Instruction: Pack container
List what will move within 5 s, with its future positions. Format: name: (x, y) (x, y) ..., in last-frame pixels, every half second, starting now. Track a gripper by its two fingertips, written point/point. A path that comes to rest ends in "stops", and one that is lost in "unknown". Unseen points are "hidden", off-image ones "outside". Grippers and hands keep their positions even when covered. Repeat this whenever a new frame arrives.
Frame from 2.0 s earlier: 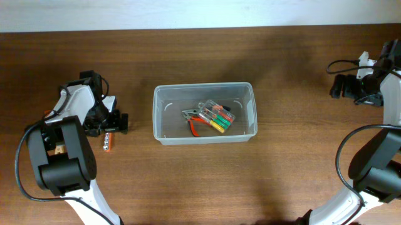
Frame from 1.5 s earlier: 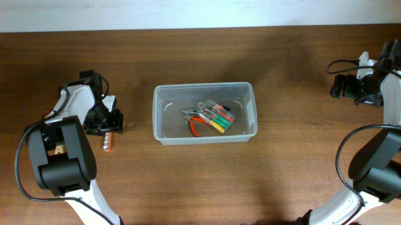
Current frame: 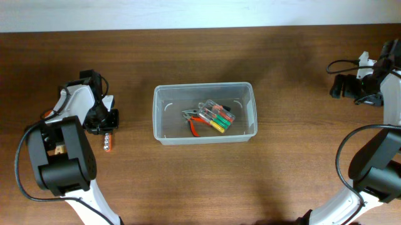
orange socket rail: (108, 133) (102, 108) (130, 66) (195, 83) (209, 97) (209, 108) (208, 114) (207, 115) (206, 114) (189, 124) (190, 124)
robot's left gripper: (106, 134)/(110, 134) (101, 107)/(105, 107) (135, 66)/(139, 67) (197, 83)/(200, 85) (208, 95)/(211, 98) (210, 107)/(212, 109) (208, 111)/(211, 113) (209, 111)/(211, 113) (207, 110)/(209, 113) (202, 112)/(207, 117) (203, 86)/(219, 99)

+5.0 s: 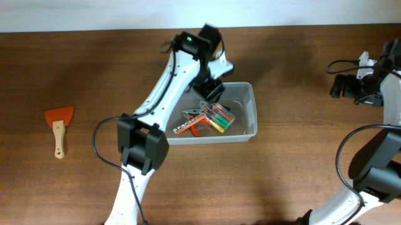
robot's left gripper: (203, 86)/(219, 99) (153, 51)/(182, 63) (100, 50)/(133, 50) (74, 73)/(112, 71) (30, 130)/(64, 114) (22, 128)/(56, 113) (39, 139)/(71, 132) (38, 140)/(68, 131) (39, 144)/(69, 138) (40, 138)/(70, 133) (43, 138)/(72, 134)

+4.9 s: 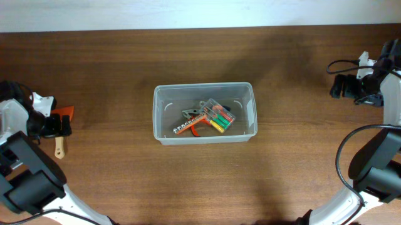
orange scraper with wooden handle: (59, 131) (59, 131) (59, 131) (59, 131) (59, 131) (59, 131) (59, 131) (59, 131) (58, 132) (58, 125) (81, 94)
robot's left gripper: (41, 136)/(70, 133) (50, 138)/(78, 135) (49, 140)/(77, 135) (44, 146)/(73, 139) (45, 147)/(74, 140) (44, 145)/(73, 138) (53, 142)/(66, 139) (55, 142)/(64, 139) (57, 141)/(62, 140) (57, 139)/(62, 138) (57, 93)/(62, 93)

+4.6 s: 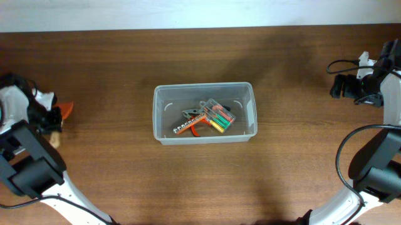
orange scraper with wooden handle: (58, 124) (86, 87) (114, 50) (151, 62) (187, 74) (205, 89) (214, 101) (215, 107) (214, 111) (214, 115) (214, 115)
robot's left gripper: (55, 133)/(60, 132) (62, 86)/(66, 86) (110, 56)/(114, 57) (174, 69)/(177, 72) (189, 79)/(191, 83) (192, 94)/(193, 97) (207, 109)/(209, 112) (205, 107)/(206, 110) (203, 112)/(205, 117) (203, 102)/(209, 113) (190, 54)/(206, 78)

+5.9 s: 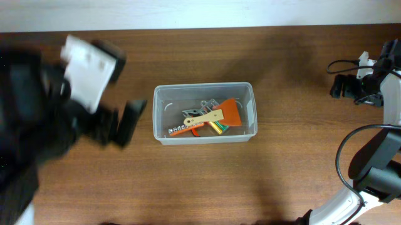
robot's left gripper: (106, 81)/(149, 105) (83, 162)/(130, 180) (82, 171)/(129, 189) (106, 132)/(145, 145) (104, 136)/(141, 144) (106, 138)/(141, 144) (106, 141)/(140, 146) stops
robot's right gripper: (331, 93)/(360, 99) (331, 93)/(360, 99) (331, 93)/(360, 99) (331, 93)/(360, 99) (331, 93)/(360, 99) (331, 93)/(360, 99) (331, 93)/(360, 99) (331, 93)/(360, 99) (331, 93)/(360, 99) (331, 92)/(360, 99) (336, 83)/(367, 89)

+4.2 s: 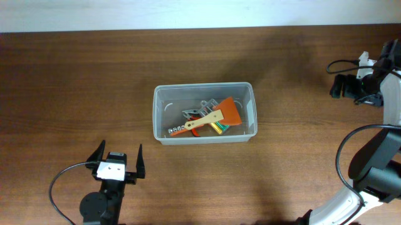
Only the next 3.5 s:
robot's right gripper: (331, 93)/(360, 99) (334, 87)/(364, 93) (352, 56)/(388, 60) (314, 73)/(360, 66) (296, 120)/(341, 112) (284, 133)/(325, 123) (274, 138)/(309, 128) (270, 143)/(303, 134)

